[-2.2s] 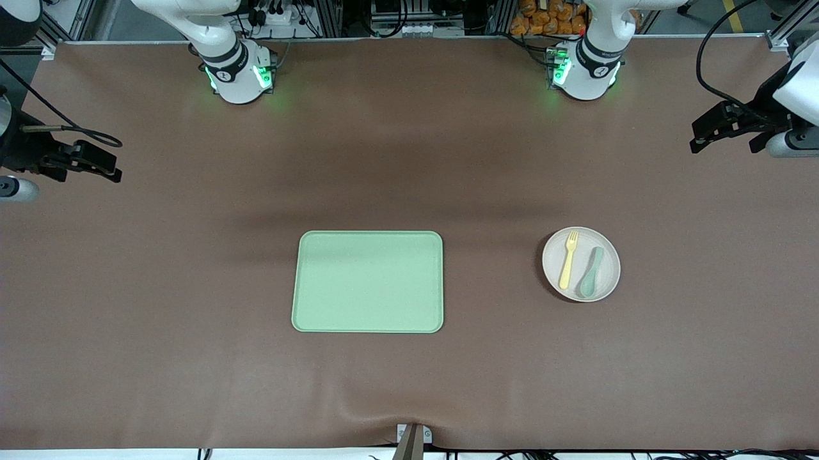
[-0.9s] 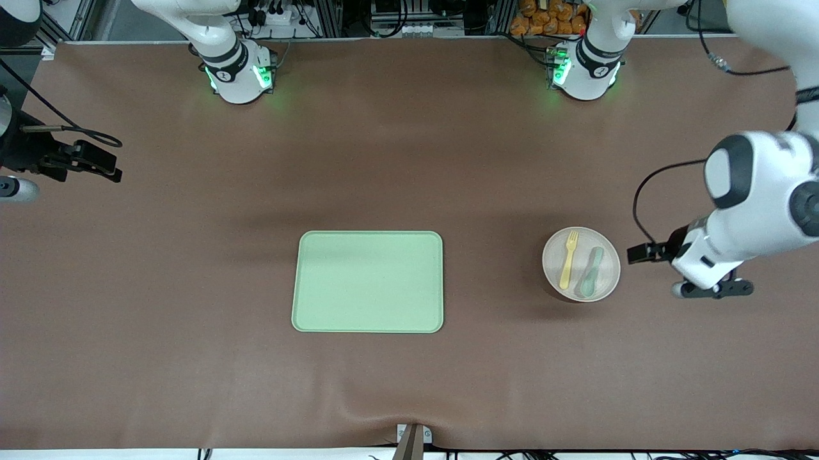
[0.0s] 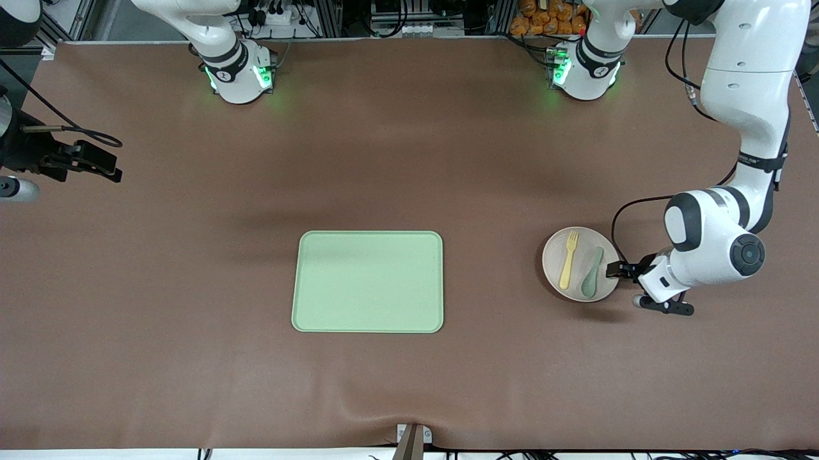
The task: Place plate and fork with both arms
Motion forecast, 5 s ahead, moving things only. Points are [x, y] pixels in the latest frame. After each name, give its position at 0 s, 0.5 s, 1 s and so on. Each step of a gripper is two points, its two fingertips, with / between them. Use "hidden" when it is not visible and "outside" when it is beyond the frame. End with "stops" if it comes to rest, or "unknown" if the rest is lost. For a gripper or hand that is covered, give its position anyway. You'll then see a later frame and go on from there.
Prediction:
round beige plate: [581, 264] [581, 264] [582, 267] [563, 273] [518, 283] [458, 286] [406, 284] [392, 282] stops
yellow fork: [568, 259] [568, 259] [569, 263] [552, 270] [507, 280] [449, 284] [398, 282] [384, 281] stops
grey-green spoon: [591, 272] [591, 272] [594, 275] [577, 280] [533, 288] [473, 290] [421, 286] [406, 285] stops
robot's left gripper: [608, 274]/[633, 279] [612, 275]/[621, 277] [615, 276]/[617, 276] [602, 280]/[603, 280] [563, 289]/[565, 290] [478, 278]/[479, 278] [441, 280]/[443, 280] [426, 279]/[428, 279] [421, 281]/[433, 281] [438, 292]/[473, 293] [520, 288]/[561, 286]
robot's right gripper: [68, 177]/[118, 177] [68, 177]/[118, 177] [68, 177]/[118, 177] [64, 176]/[114, 178] [64, 176]/[114, 178] [66, 176]/[116, 177] [66, 176]/[116, 177] [66, 176]/[116, 177] [67, 176]/[117, 177] [79, 182]/[127, 182] [107, 202]/[151, 202]

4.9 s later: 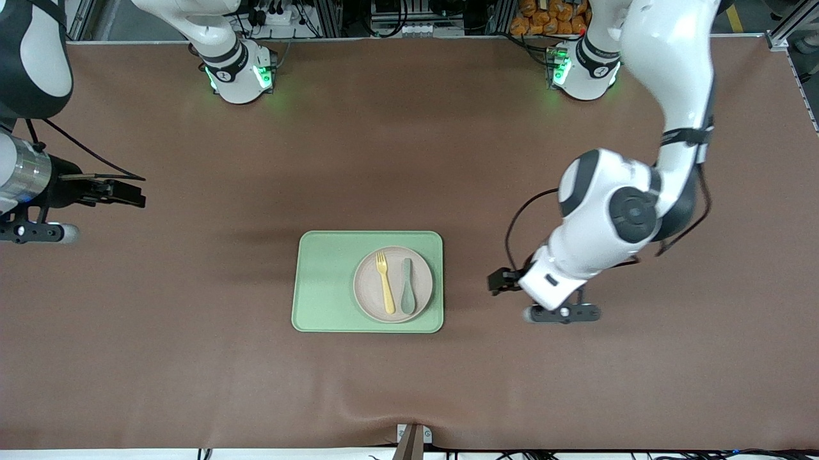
robot's left gripper: [496, 291]/[536, 290] [593, 271]/[637, 266] [641, 233]/[690, 226] [673, 192]/[724, 184] [693, 169]/[745, 162] [690, 168]/[741, 161] [687, 164]/[738, 157] stops
robot's right gripper: [97, 201]/[143, 202] [143, 225]/[186, 222] [206, 262]/[249, 254] [288, 278]/[327, 273] [341, 288]/[371, 284] [363, 284]/[386, 280] [370, 279]/[391, 276] [373, 279]/[390, 276] [375, 279]/[389, 276] stops

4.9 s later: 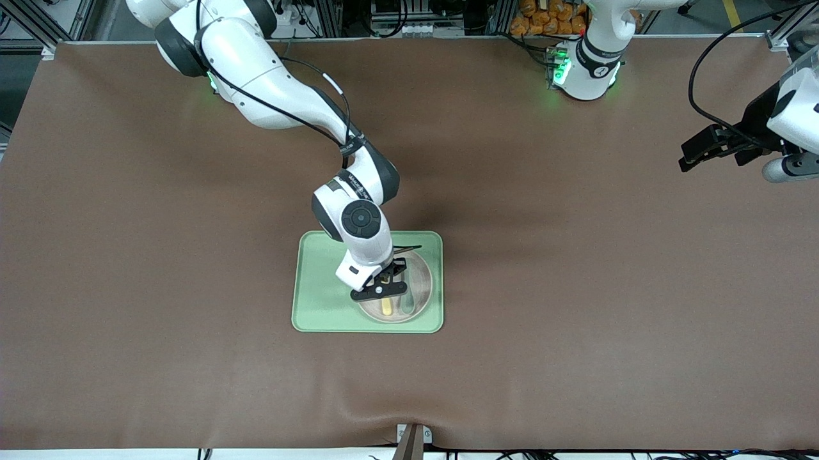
yellow fork: [384, 284] [363, 294] [330, 302] [329, 295] [327, 288] stops
robot's right gripper: [379, 279]/[384, 278] [361, 288]/[366, 288] [327, 296]/[333, 295] [320, 285]/[325, 284] [318, 280]/[323, 279] [316, 279]/[331, 278] [288, 286]/[323, 286] [199, 270]/[240, 269] [129, 232]/[175, 232] [87, 191]/[137, 192] [42, 171]/[97, 170]

